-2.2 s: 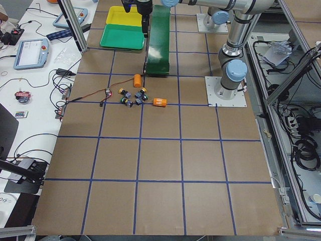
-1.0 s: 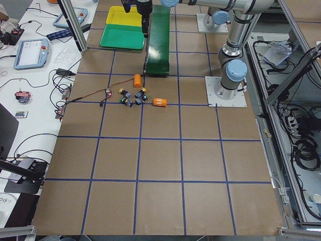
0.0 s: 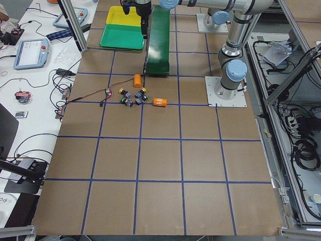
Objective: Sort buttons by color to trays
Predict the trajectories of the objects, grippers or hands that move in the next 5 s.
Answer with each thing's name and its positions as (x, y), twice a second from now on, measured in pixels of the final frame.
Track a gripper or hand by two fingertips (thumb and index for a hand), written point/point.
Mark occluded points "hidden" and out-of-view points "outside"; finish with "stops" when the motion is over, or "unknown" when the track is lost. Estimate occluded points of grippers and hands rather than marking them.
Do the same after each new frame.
plain orange cylinder: (137, 81) (137, 81) (137, 81) (137, 81) (137, 81) (137, 81) (137, 81) (138, 78) (140, 66) (147, 60) (154, 55)
robot's left gripper: (146, 40)/(146, 29) (140, 48)/(141, 37) (131, 60)/(137, 50) (126, 73)/(130, 63) (132, 84)/(131, 74) (135, 86)/(133, 76) (136, 87)/(135, 77) (133, 89)/(133, 79) (137, 71)/(138, 61) (150, 62)/(151, 52) (150, 61)/(151, 52)

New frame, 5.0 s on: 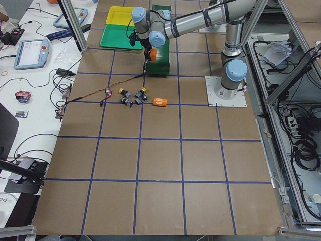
plain orange cylinder: (153, 55) (154, 57) (155, 59) (156, 59) (155, 58) hidden hidden hidden (156, 49) (156, 47) (156, 46)
orange cylinder with white print: (160, 102) (160, 102) (160, 102) (160, 102) (160, 102) (160, 103) (160, 103) (160, 104) (159, 104) (159, 102) (157, 95)
robot's left gripper: (150, 61)/(151, 52) (151, 63)/(152, 53) (153, 65)/(153, 56) (151, 64)/(152, 54) (147, 72)/(148, 61) (154, 99)/(157, 87) (159, 109)/(162, 97) (161, 110)/(163, 100) (161, 110)/(162, 102) (161, 108)/(162, 101) (159, 105)/(160, 99)

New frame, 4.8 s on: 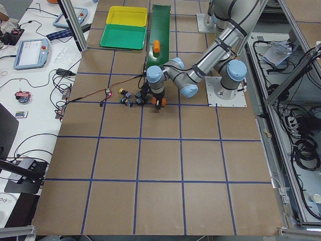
plain orange cylinder: (156, 46) hidden hidden hidden hidden hidden hidden hidden hidden hidden (157, 30)
orange cylinder with white print: (159, 101) (152, 81) (154, 72) (157, 64) (158, 59) (157, 59) (157, 58) (157, 56) (158, 54) (158, 52) (158, 50)
robot's left gripper: (161, 107)/(162, 101) (151, 89)/(155, 84) (149, 66)/(155, 65) (154, 63)/(160, 63) (155, 63)/(162, 62) (152, 63)/(162, 62) (141, 56)/(154, 55) (128, 57)/(141, 53) (118, 76)/(130, 70) (113, 93)/(124, 86) (119, 103)/(128, 95)

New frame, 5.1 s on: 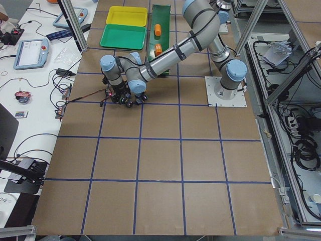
plain orange cylinder: (157, 30) (158, 29) (158, 27) hidden hidden hidden hidden hidden hidden hidden (159, 16)
orange cylinder with white print: (159, 50) (159, 48) (159, 47) (159, 45) (159, 44) (159, 42) (159, 40) (159, 39) (159, 37) (159, 35) (160, 34)
green push button: (127, 102) (126, 101) (126, 99) (137, 84) (148, 69) (156, 58) (157, 57) (157, 57) (157, 55) (157, 53) (158, 51)
robot's left gripper: (121, 104)/(130, 95) (124, 110)/(131, 100) (126, 104)/(128, 100) (130, 78)/(134, 75) (145, 64)/(150, 63) (152, 61)/(156, 61) (153, 59)/(160, 59) (137, 58)/(150, 59) (119, 81)/(132, 77) (121, 95)/(130, 87) (124, 101)/(131, 92)

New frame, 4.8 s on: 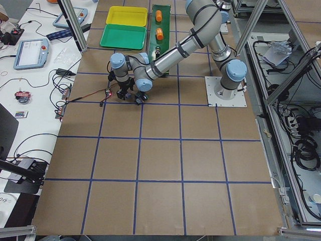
plain orange cylinder: (159, 16) (159, 15) (159, 13) (159, 12) (159, 10) (159, 9) (159, 8) (159, 7) (159, 6) (160, 4) (160, 3)
orange cylinder with white print: (160, 34) (160, 33) (160, 31) hidden hidden hidden hidden hidden (160, 21) stops
green push button: (157, 52) (158, 50) (158, 49) hidden hidden hidden hidden hidden (159, 38) (159, 37) (159, 35)
yellow push button: (124, 94) (126, 90) (127, 85) (137, 74) (149, 61) (154, 55) (154, 54) (154, 53) (155, 51) (155, 50) (155, 48)
person's hand: outside outside outside outside outside outside outside outside (5, 25)/(7, 29) (8, 27)/(11, 29) (12, 28)/(14, 30)
robot's left gripper: (124, 100)/(132, 91) (125, 99)/(129, 95) (131, 89)/(132, 84) (141, 73)/(141, 68) (155, 61)/(155, 56) (158, 59)/(157, 55) (154, 59)/(154, 50) (144, 66)/(142, 54) (136, 89)/(134, 77) (132, 101)/(129, 89) (136, 106)/(131, 95)
robot's right gripper: outside outside outside outside outside outside outside outside (160, 2)/outside (156, 7)/(165, 3) (153, 19)/(163, 16)

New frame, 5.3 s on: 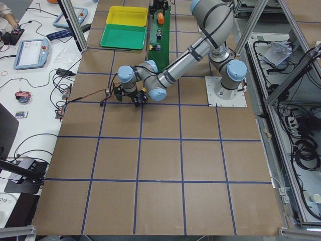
orange cylinder with white print: (160, 18) (161, 17) (161, 15) (161, 14) (161, 12) (161, 11) (161, 9) (161, 7) (161, 6) (161, 4) (161, 3)
green push button: (159, 34) (158, 33) (158, 31) (154, 29) (148, 27) (142, 24) (139, 23) hidden hidden hidden hidden
green push button: (141, 99) (142, 100) (142, 100) (142, 95) (143, 86) (144, 76) (147, 66) (151, 56) (154, 52) (156, 53) (158, 54)
robot's left gripper: (139, 107)/(134, 97) (140, 109)/(135, 99) (142, 108)/(138, 98) (141, 105)/(139, 100) (141, 102)/(139, 97) (144, 87)/(142, 82) (148, 63)/(147, 58) (150, 55)/(150, 50) (152, 56)/(153, 51) (155, 57)/(156, 52) (155, 58)/(156, 54)
robot's right gripper: (152, 23)/(162, 20) (151, 30)/(161, 27) (151, 32)/(160, 29) (153, 32)/(157, 30) (147, 25)/(150, 24) (140, 26)/(142, 23) (137, 31)/(139, 28) (136, 29)/(139, 23) (142, 21)/(144, 14) (154, 22)/(156, 14) (157, 26)/(158, 18)

